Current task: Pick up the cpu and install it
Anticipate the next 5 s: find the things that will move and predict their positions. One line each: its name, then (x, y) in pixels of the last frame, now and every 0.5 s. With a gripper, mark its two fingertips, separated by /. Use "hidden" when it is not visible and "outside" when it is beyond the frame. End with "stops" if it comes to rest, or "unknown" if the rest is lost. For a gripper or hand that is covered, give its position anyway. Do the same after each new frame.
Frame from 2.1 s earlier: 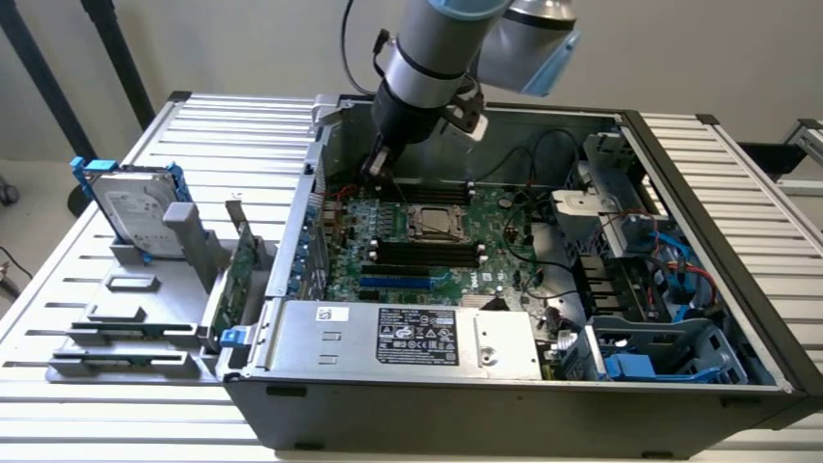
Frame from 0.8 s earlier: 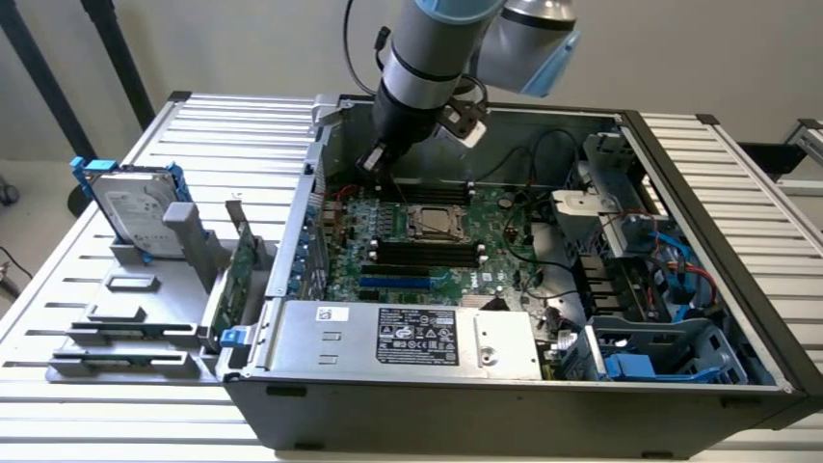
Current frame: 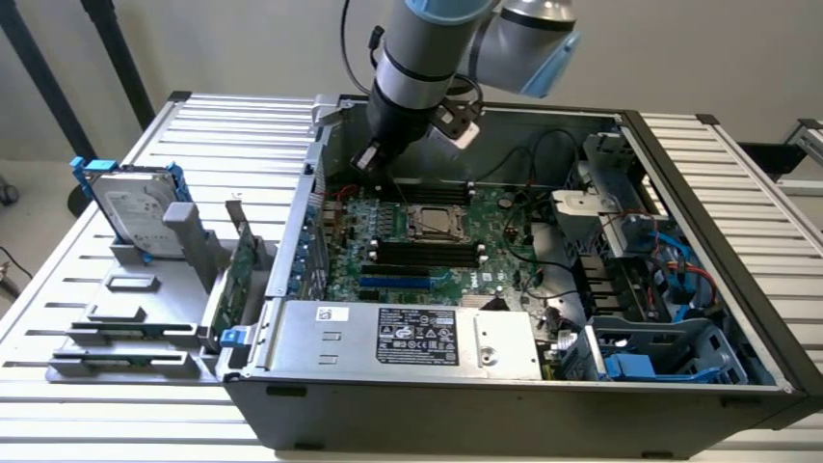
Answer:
gripper: (378, 180)/(378, 180) (376, 176)/(376, 176) (376, 176)/(376, 176) (378, 178)/(378, 177) (381, 177)/(381, 176) (384, 176)/(384, 176) (388, 175)/(388, 175) (391, 174)/(392, 174) (395, 173)/(395, 173) (398, 173)/(398, 173) (402, 173)/(402, 173)

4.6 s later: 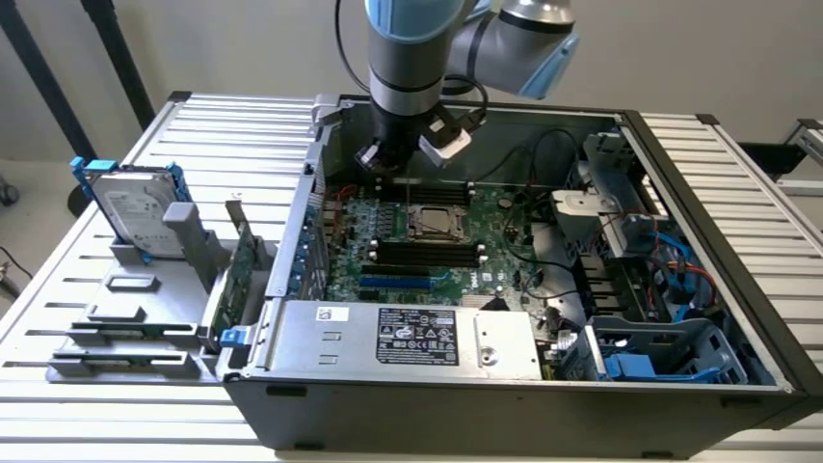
gripper: (399, 173)/(399, 173) (402, 173)/(403, 173) (406, 173)/(406, 173) (408, 175)/(408, 175) (408, 179)/(409, 179) (410, 183)/(410, 183) (410, 187)/(410, 187) (410, 192)/(411, 192) stops

